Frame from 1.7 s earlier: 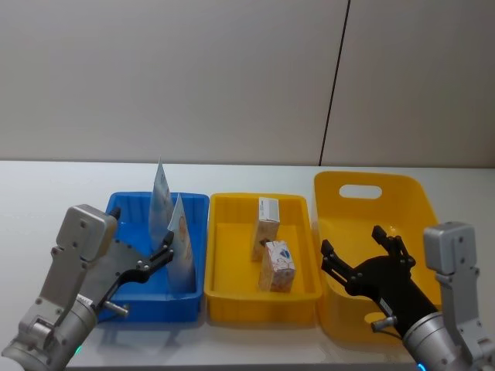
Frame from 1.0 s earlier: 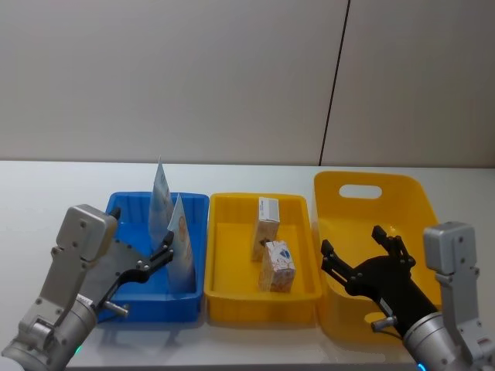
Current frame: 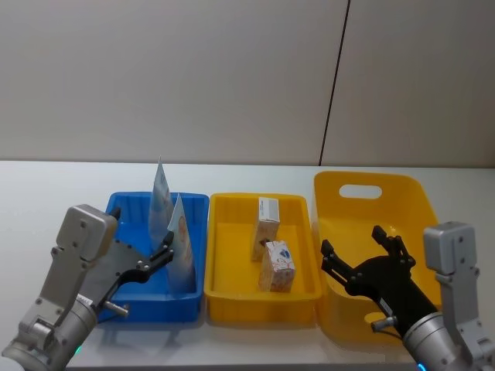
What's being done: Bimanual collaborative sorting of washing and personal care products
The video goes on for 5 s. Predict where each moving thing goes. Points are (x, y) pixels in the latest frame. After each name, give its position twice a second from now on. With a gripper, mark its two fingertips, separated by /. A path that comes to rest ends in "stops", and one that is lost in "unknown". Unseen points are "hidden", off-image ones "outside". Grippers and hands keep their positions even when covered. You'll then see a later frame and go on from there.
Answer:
blue and white cream tube: (181, 249) (181, 249) (181, 249) (181, 249) (181, 249) (181, 249) (181, 247) (180, 243) (179, 219) (177, 194) (199, 187)
robot's left gripper: (120, 210)/(170, 235) (121, 222)/(170, 244) (133, 231)/(180, 252) (143, 230)/(187, 249) (156, 232)/(198, 248) (163, 232)/(202, 244) (174, 234)/(195, 241) (177, 234)/(190, 238) (160, 200)/(172, 204) (169, 178)/(181, 183) (202, 175)/(212, 182)

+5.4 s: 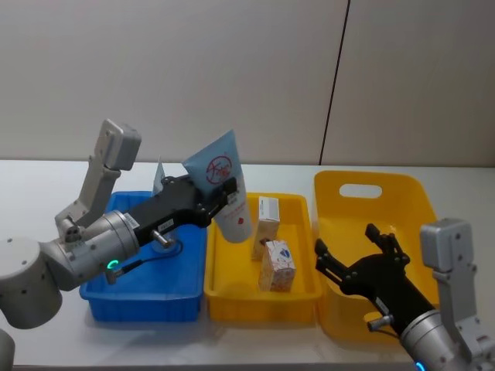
blue and white cream tube: (222, 186) (234, 186) (236, 186) (237, 186) (237, 186) (237, 186) (236, 186) (234, 185) (234, 188) (253, 181) (292, 163)
robot's left gripper: (225, 175)/(235, 182) (236, 175)/(245, 183) (239, 175)/(247, 182) (240, 175)/(249, 183) (240, 175)/(249, 183) (240, 175)/(249, 183) (240, 175)/(248, 183) (240, 175)/(249, 183) (240, 173)/(251, 184) (234, 167)/(259, 190) (230, 165)/(261, 193)
robot's right gripper: (317, 241)/(367, 225) (287, 245)/(334, 221) (269, 250)/(313, 214) (254, 240)/(298, 202) (240, 229)/(283, 193) (226, 223)/(268, 189) (209, 228)/(249, 192) (207, 225)/(236, 199) (209, 223)/(231, 203) (228, 210)/(245, 196) (280, 178)/(295, 170)

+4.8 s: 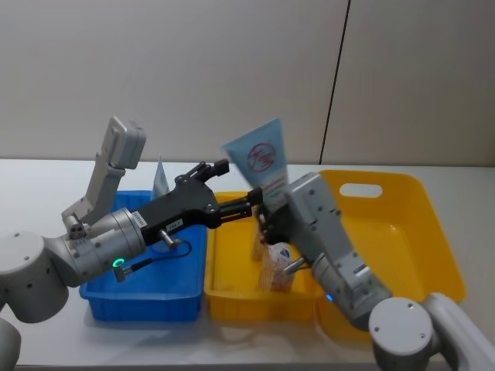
blue and white cream tube: (265, 176) (334, 143) (392, 142) (395, 166) (398, 190) (393, 210) (376, 223) (370, 241) (370, 250) stops
robot's left gripper: (230, 165)/(262, 193) (230, 165)/(261, 193) (230, 165)/(261, 193) (230, 165)/(261, 193) (230, 165)/(261, 193) (230, 165)/(261, 193) (230, 165)/(261, 193) (230, 165)/(261, 193) (230, 165)/(261, 194) (214, 176)/(249, 204) (188, 190)/(227, 217)
robot's right gripper: (256, 192)/(271, 182) (323, 157)/(339, 150) (372, 159)/(389, 156) (381, 193)/(397, 193) (382, 219)/(397, 218) (374, 225)/(404, 224) (364, 227)/(415, 227) (364, 227)/(414, 226) (358, 199)/(409, 199) (353, 169)/(405, 169) (343, 187)/(395, 182)

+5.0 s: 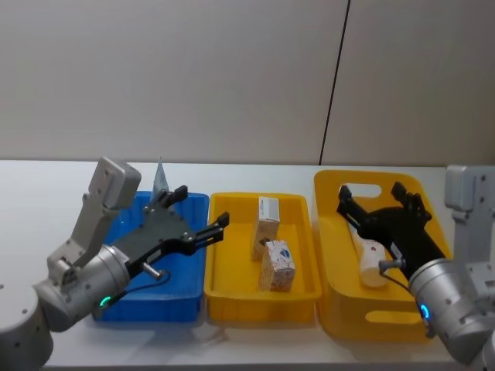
robot's left gripper: (188, 190)/(227, 217) (159, 201)/(203, 228) (129, 209)/(177, 234) (120, 210)/(170, 235) stops
robot's right gripper: (343, 187)/(395, 182) (330, 222)/(380, 211) (324, 242)/(374, 227) (323, 242)/(372, 227) (298, 241)/(347, 225) (272, 253)/(321, 237) (262, 261)/(311, 248) (260, 259)/(309, 248) (258, 258)/(305, 248) (259, 257)/(306, 248) (262, 244)/(310, 236)

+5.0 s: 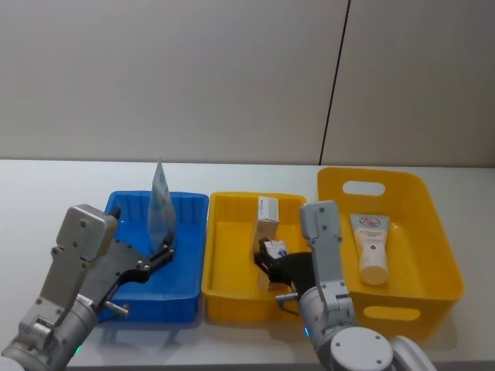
pink patterned soap box: (275, 267) (275, 267) (275, 267) (275, 267) (275, 267) (275, 267) (275, 264) (273, 248) (283, 212) (326, 163) (379, 166)
robot's right gripper: (262, 244)/(310, 236) (264, 218)/(314, 211) (259, 227)/(309, 219) (250, 239)/(298, 229) (250, 250)/(298, 240) (249, 264)/(295, 254) (254, 267)/(286, 259) (261, 259)/(278, 255) (268, 206)/(286, 204) (322, 142)/(341, 144) (381, 150)/(400, 153)

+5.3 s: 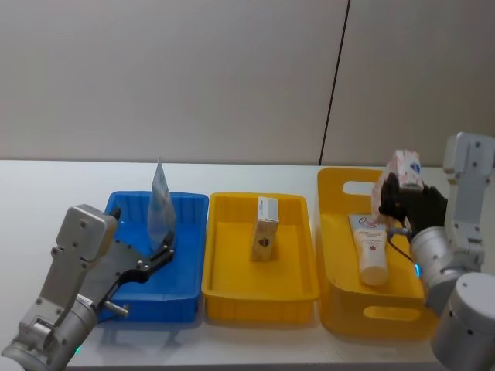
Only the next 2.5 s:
pink patterned soap box: (397, 187) (408, 220) (406, 266) (397, 284) stops
robot's right gripper: (393, 174)/(412, 176) (401, 208)/(421, 208) (402, 219)/(429, 219) (391, 222)/(442, 222) (391, 197)/(444, 201) (393, 180)/(445, 186)

